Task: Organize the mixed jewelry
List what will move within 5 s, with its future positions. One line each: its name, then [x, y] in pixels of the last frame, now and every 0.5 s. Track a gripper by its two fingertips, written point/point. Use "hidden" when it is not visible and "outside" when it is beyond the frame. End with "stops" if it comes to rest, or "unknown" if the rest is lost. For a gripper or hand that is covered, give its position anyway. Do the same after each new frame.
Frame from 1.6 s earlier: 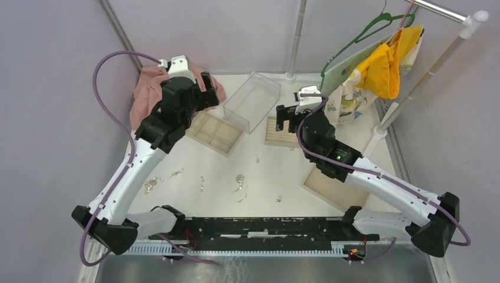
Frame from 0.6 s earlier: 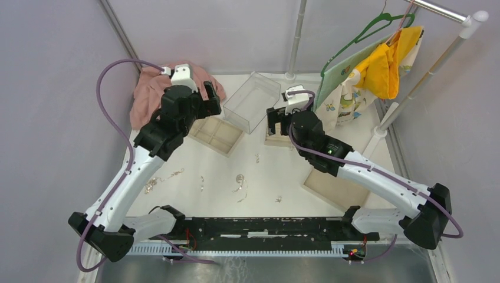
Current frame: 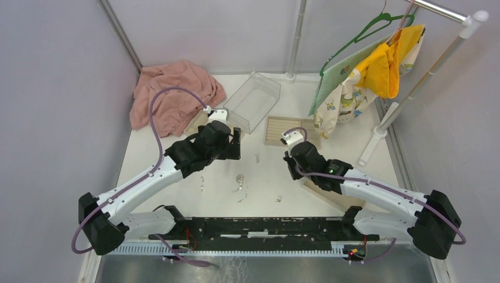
robot's left gripper: [216, 146]/[238, 148] [204, 155]/[227, 156] [202, 157]/[225, 157] [201, 158]/[224, 159] stops
robot's right gripper: [289, 166]/[289, 166] [276, 186]/[291, 180] [271, 189]/[287, 184] [276, 198]/[285, 196] [278, 199]/[282, 198] [279, 196]/[280, 195] [275, 190]/[286, 187] [277, 189]/[284, 187] [277, 191]/[284, 189] [277, 191]/[280, 189] [277, 184]/[277, 184]

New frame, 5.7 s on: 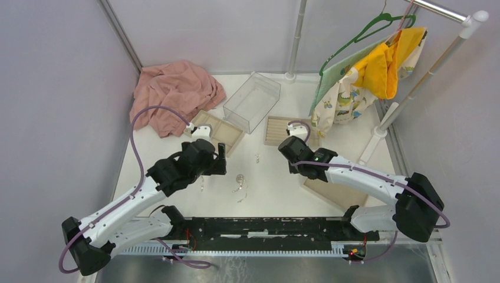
slotted beige jewelry tray: [292, 133] [292, 133] [292, 133] [292, 133] [292, 133] [292, 133] [292, 133] [292, 133] [292, 133] [291, 135] [284, 144]
robot's right gripper: [295, 164]/[295, 164] [304, 144]/[304, 144] [311, 139]/[311, 139] [310, 138]/[310, 138] [310, 139]/[310, 139] [310, 138]/[310, 138] [308, 138]/[311, 137] [301, 132]/[306, 132] [298, 135]/[302, 134] [299, 136]/[299, 136] [291, 143]/[291, 143]

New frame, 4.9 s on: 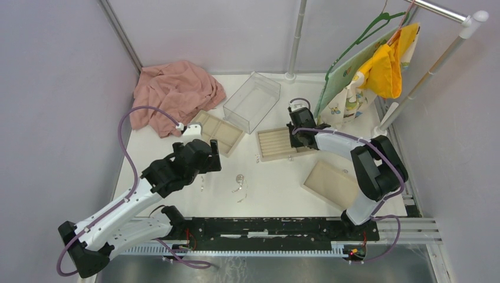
slotted beige jewelry tray: [287, 143] [276, 146] [276, 147] [276, 145] stops
robot's right gripper: [293, 143]/[293, 143] [282, 145]/[284, 145] [256, 152]/[260, 150] [246, 161]/[249, 159] [247, 163]/[253, 159] [248, 163]/[249, 163] [248, 155]/[248, 155] [270, 135]/[270, 135] [295, 144]/[295, 144] [297, 143]/[297, 143] [286, 136]/[291, 134]

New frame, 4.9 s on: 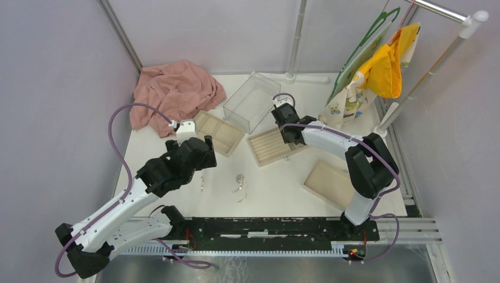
silver necklace with round pendant: [241, 186] [241, 186] [241, 186] [241, 186] [244, 181] hidden hidden hidden hidden hidden [326, 186]
robot's left gripper: [187, 156]/[211, 153] [171, 155]/[193, 147] [174, 156]/[196, 147] [175, 156]/[197, 147] [176, 155]/[198, 146] [178, 155]/[199, 146] [180, 153]/[202, 145] [176, 154]/[198, 146] [176, 154]/[197, 145] [177, 153]/[198, 145] [168, 153]/[190, 143]
robot's right gripper: [289, 137]/[294, 135] [251, 161]/[257, 157] [240, 180]/[247, 174] [238, 179]/[242, 176] [243, 172]/[243, 172] [262, 165]/[262, 165] [277, 161]/[277, 161] [277, 152]/[277, 152] [320, 166]/[320, 166] [324, 177]/[336, 178] [296, 149]/[311, 146]

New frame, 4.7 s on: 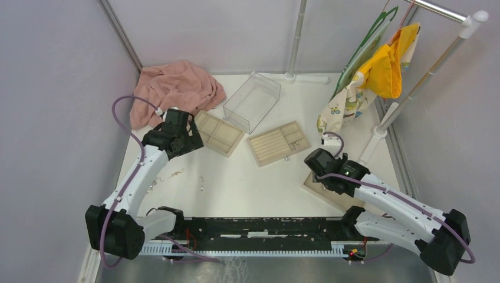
long silver chain necklace: [160, 181] [160, 181] [160, 181] [160, 181] [160, 181] [159, 178] [159, 178] [159, 177] [161, 175] [174, 161] [195, 134]
robot's left gripper: [176, 153]/[198, 145] [151, 167]/[169, 154] [153, 189]/[164, 172] [147, 188]/[153, 171] [151, 185]/[153, 179] [147, 166]/[147, 166] [147, 182]/[155, 166] [145, 183]/[150, 171] [149, 179]/[150, 177] [167, 151]/[167, 151] [197, 112]/[197, 112]
robot's right gripper: [319, 173]/[336, 173] [283, 148]/[297, 143] [280, 152]/[293, 147] [279, 153]/[291, 147] [279, 155]/[291, 149] [278, 154]/[289, 149] [278, 154]/[289, 148] [279, 155]/[290, 149] [279, 156]/[290, 149] [279, 155]/[290, 149] [287, 145]/[299, 139]

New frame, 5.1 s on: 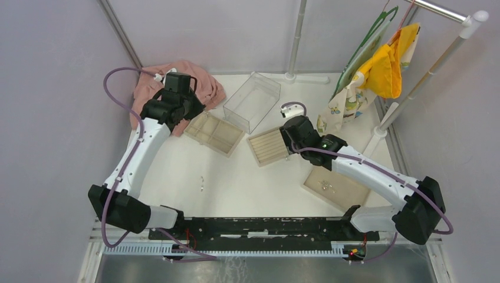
long silver chain necklace: [200, 127] [216, 102] [221, 113] [222, 122] [224, 133] [227, 137] [227, 137] [227, 137] [227, 137] [227, 137] hidden
robot's left gripper: [202, 108]/[202, 108] [212, 89]/[212, 89] [219, 101]/[219, 101] [221, 113]/[221, 113] [221, 130]/[225, 127] [209, 133]/[221, 127] [197, 172]/[204, 168] [197, 178]/[202, 175] [200, 178]/[204, 176] [203, 176]/[203, 176] [220, 163]/[220, 163]
robot's right gripper: [290, 142]/[303, 137] [297, 148]/[310, 144] [299, 150]/[311, 146] [299, 153]/[312, 149] [300, 155]/[312, 150] [300, 155]/[312, 151] [297, 157]/[309, 152] [297, 157]/[309, 152] [297, 157]/[308, 152] [297, 157]/[308, 152] [300, 153]/[312, 149]

